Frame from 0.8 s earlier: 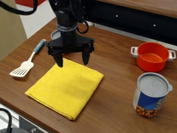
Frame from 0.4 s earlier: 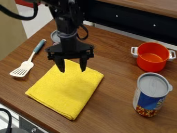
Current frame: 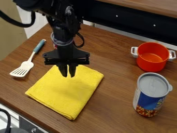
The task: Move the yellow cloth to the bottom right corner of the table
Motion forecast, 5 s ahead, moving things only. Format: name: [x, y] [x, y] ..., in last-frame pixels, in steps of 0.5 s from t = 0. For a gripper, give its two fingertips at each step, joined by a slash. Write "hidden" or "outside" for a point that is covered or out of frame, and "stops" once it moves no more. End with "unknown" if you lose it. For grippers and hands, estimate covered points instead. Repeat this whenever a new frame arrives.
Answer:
yellow cloth: [66, 88] [66, 87] [66, 87] [73, 82] [83, 74] [93, 66] [99, 57] [101, 52] [100, 53] [99, 52] [98, 52]
black robot gripper: [66, 77]/[72, 77] [67, 81]/[72, 81] [68, 85]/[71, 85] [75, 82]/[78, 82] [87, 73]/[90, 73] [97, 65]/[100, 65] [103, 56]/[106, 56] [104, 52]/[107, 51] [101, 49]/[104, 49] [101, 40]/[104, 39] [101, 31]/[103, 30]

